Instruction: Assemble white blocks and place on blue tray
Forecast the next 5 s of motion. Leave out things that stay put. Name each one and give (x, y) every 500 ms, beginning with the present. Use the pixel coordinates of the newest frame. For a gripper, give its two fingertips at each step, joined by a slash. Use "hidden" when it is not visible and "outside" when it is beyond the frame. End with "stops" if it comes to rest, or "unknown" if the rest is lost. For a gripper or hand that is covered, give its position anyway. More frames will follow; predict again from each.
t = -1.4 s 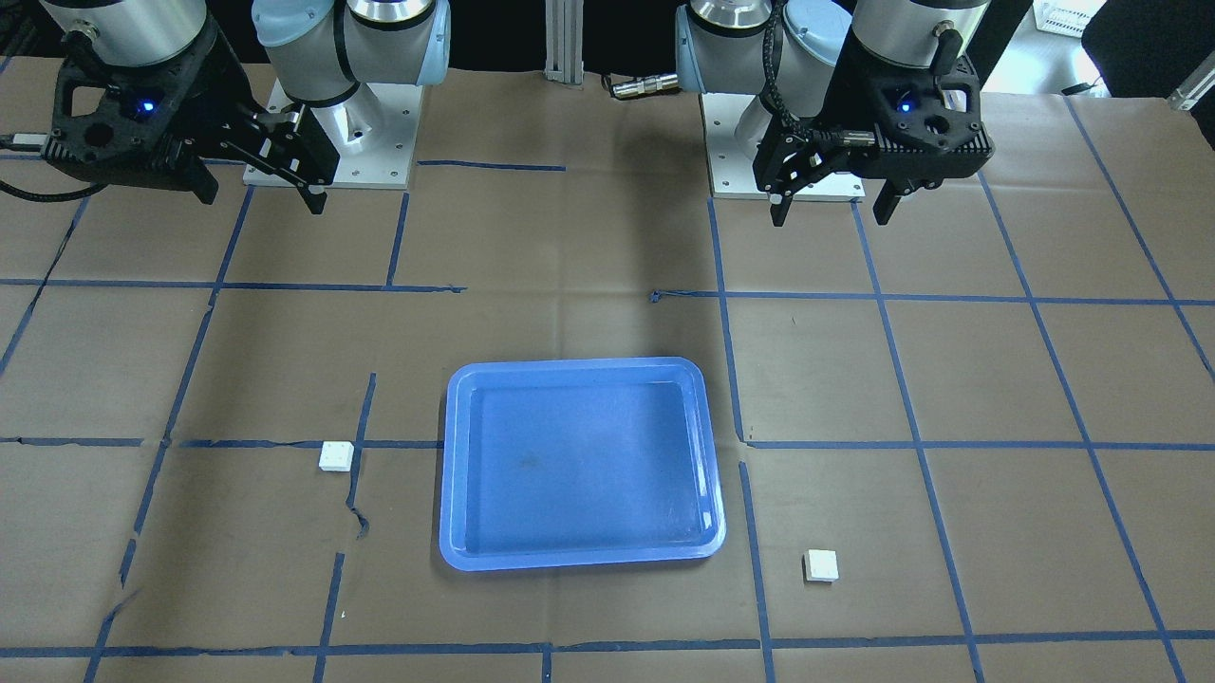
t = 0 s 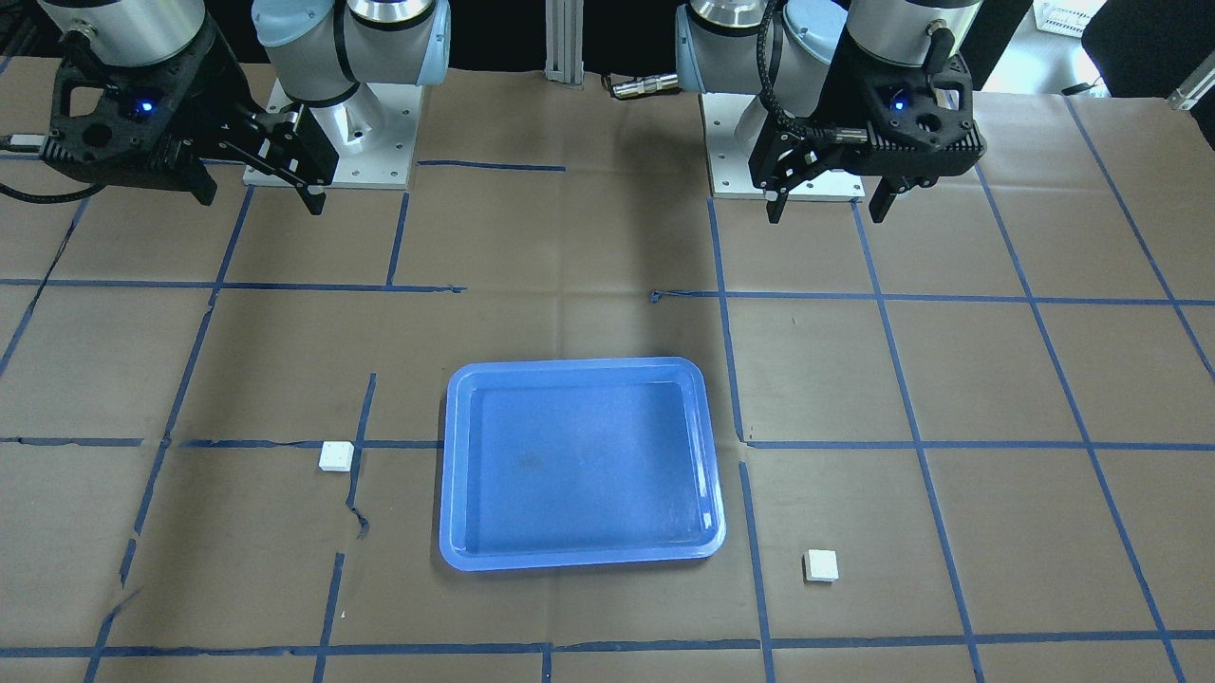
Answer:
small white block: (820, 565) (820, 565) (820, 565) (820, 565) (820, 565) (820, 565) (800, 553) (704, 497) (622, 452) (609, 463) (604, 464)
robot's left gripper: (874, 220)/(780, 218) (900, 298)/(809, 297) (906, 467)/(822, 467) (874, 551)/(798, 549) (854, 560)/(785, 553) (834, 560)/(794, 556) (806, 550)/(777, 542) (678, 486)/(658, 466) (635, 459)/(626, 435) (620, 477)/(615, 452) (609, 482)/(604, 451)
robot's right gripper: (317, 206)/(215, 201) (312, 198)/(210, 225) (293, 207)/(216, 273) (247, 244)/(207, 328) (271, 323)/(250, 403) (318, 385)/(301, 455) (333, 410)/(322, 476) (333, 415)/(323, 480) (337, 416)/(327, 478) (338, 425)/(330, 474) (336, 441)/(332, 466)

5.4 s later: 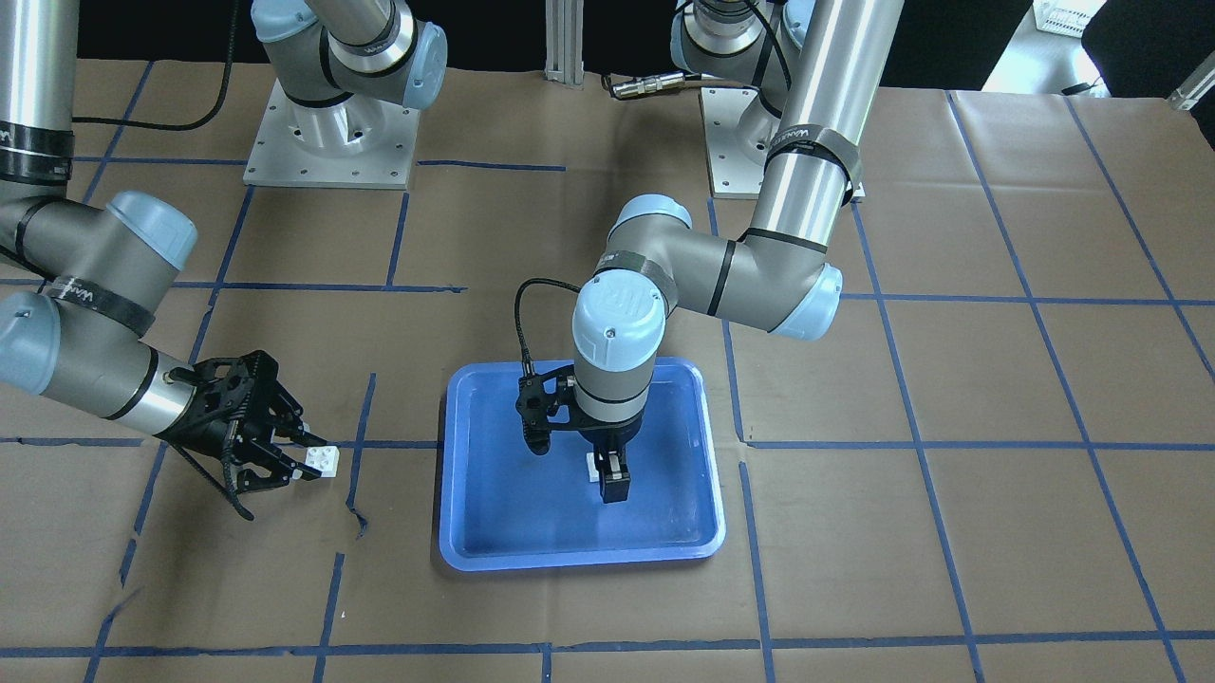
small white block: (323, 461) (400, 455) (477, 448) (510, 454) (540, 461) (565, 467) (572, 467) stops
robot's left gripper: (611, 481)/(600, 416) (631, 398)/(614, 328) (733, 312)/(684, 247) (831, 279)/(755, 230) (847, 270)/(768, 223) (860, 263)/(778, 217) (860, 261)/(779, 216) (866, 250)/(779, 210) (874, 222)/(779, 212) stops
robot's right gripper: (317, 450)/(310, 476) (366, 437)/(359, 464) (472, 434)/(467, 460) (544, 434)/(543, 459) (559, 450)/(559, 474) (569, 455)/(568, 479) stops

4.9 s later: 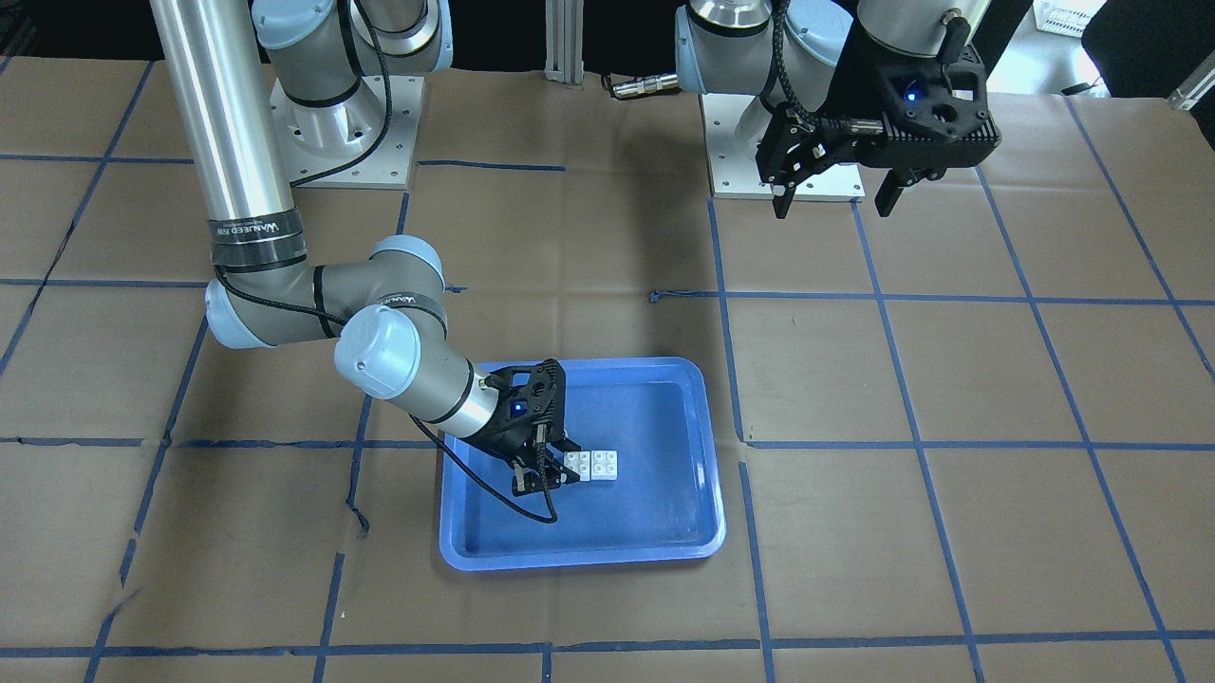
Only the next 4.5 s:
robot's right gripper: (577, 453)/(576, 478) (577, 450)/(575, 481) (577, 451)/(576, 482) (578, 455)/(576, 489) (578, 449)/(573, 493) (559, 410)/(543, 479) (504, 368)/(462, 431) (444, 329)/(371, 374) (348, 271)/(252, 288) (331, 217)/(233, 221)

